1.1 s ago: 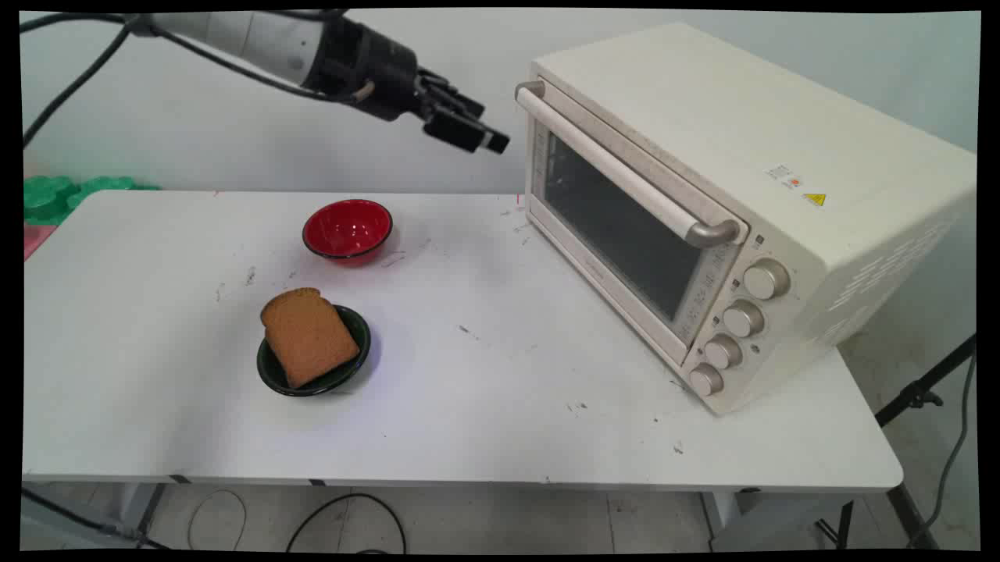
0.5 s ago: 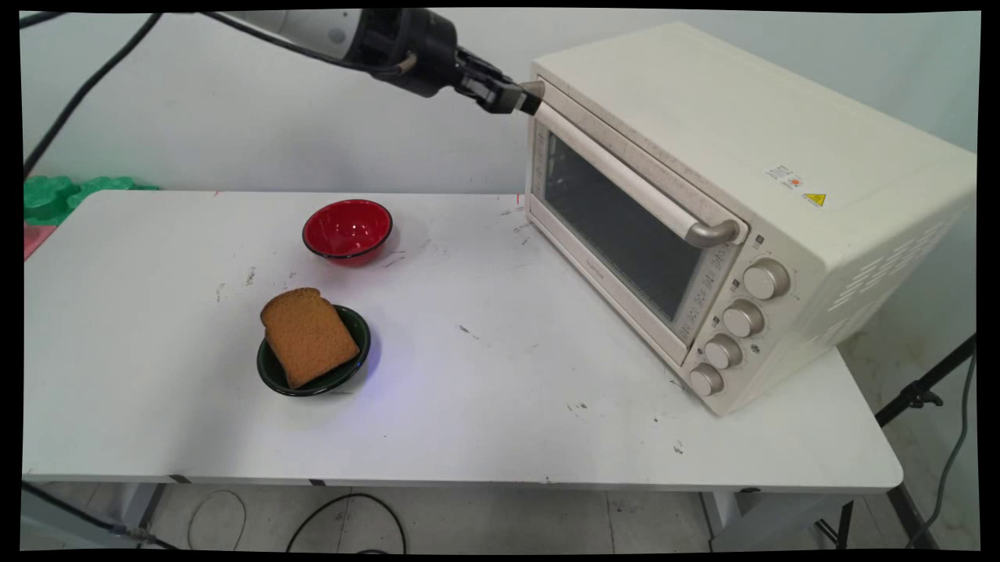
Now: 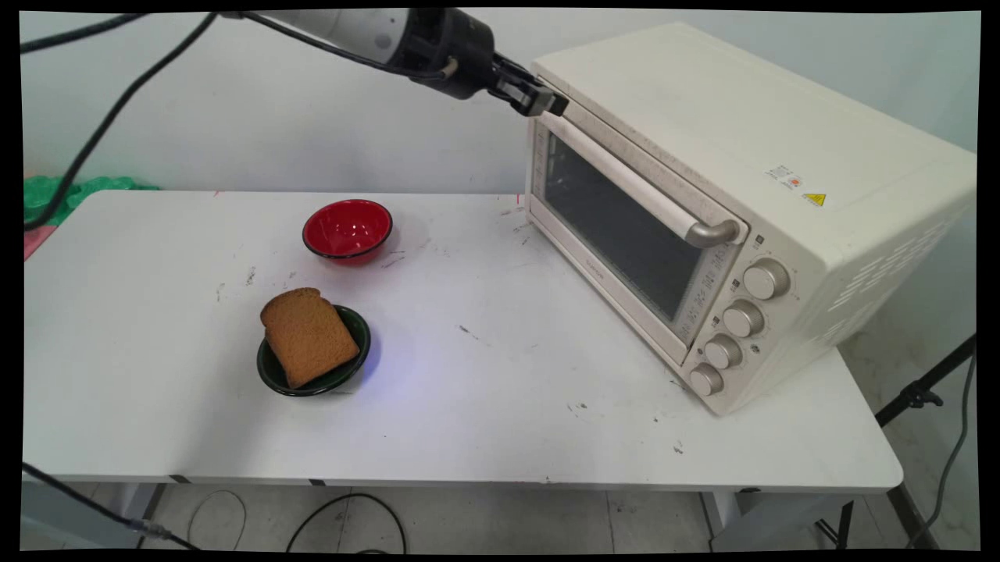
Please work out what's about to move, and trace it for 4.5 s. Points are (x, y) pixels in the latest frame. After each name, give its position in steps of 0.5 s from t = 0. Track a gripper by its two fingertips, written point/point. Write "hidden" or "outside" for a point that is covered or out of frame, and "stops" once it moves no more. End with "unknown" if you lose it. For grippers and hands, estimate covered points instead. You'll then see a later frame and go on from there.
toaster oven door: (622, 219) (622, 219) (620, 219) (615, 222) (601, 229) (588, 236) (572, 246) (554, 261) (541, 274) (536, 281)
black robot gripper: (564, 106)/(555, 101) (580, 115)/(569, 113) (587, 125)/(577, 125) (583, 138)/(572, 140) (562, 157)/(551, 160) (541, 176)/(530, 180) (518, 197)/(507, 202) (494, 222)/(484, 228) (473, 244)/(464, 251) (462, 254)/(455, 261)

